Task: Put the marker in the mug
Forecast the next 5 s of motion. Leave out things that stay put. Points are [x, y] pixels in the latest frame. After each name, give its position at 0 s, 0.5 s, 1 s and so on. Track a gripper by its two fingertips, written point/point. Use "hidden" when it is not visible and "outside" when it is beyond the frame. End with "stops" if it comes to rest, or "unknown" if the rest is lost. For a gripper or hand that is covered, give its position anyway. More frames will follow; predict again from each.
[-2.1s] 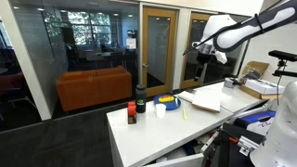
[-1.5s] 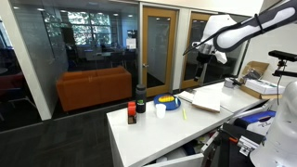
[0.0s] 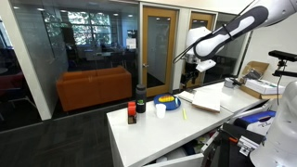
gripper: [192, 83]/[185, 88] [193, 92]/[183, 95] [195, 101]/[182, 102] [192, 107]/[179, 106] [189, 110]/[177, 108] [191, 113]/[179, 111] [191, 114]/[180, 112] [191, 114]/[179, 112] [191, 114]/[179, 112] [191, 115]/[180, 113] [191, 116]/[180, 115]

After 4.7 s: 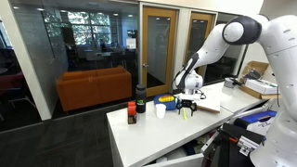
yellow highlighter marker: [184, 114] [184, 114] [183, 113] [182, 113] [181, 106] [180, 100] [179, 95] [175, 94] [171, 94] [168, 94] [168, 94]
gripper: [191, 116]/[180, 114] [191, 116]/[180, 115] [186, 116]/[180, 116] [183, 116]/[181, 116] [183, 110]/[181, 109] [183, 100]/[181, 99] [180, 98]/[178, 97] [173, 96]/[171, 96] [169, 96]/[167, 95] stops

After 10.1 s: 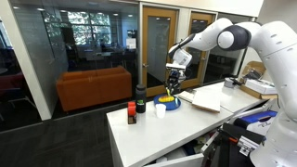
yellow highlighter marker: [169, 94] [165, 96] [162, 97] [161, 99] [161, 102] [162, 103] [162, 105] [162, 106] [161, 110] stops
gripper: [170, 94]/[168, 93] [166, 96]/[164, 96] [163, 97]/[161, 97] [162, 100]/[160, 99] [163, 102]/[160, 101] [163, 103]/[161, 103] [163, 105]/[161, 105] [164, 106]/[161, 105] [166, 106]/[160, 105] [170, 103]/[158, 101] [173, 96]/[161, 94]

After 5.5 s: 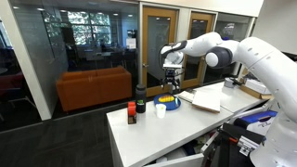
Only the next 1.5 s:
gripper: [176, 91]/[164, 91] [181, 88]/[170, 88] [188, 93]/[177, 94] [196, 99]/[184, 99]

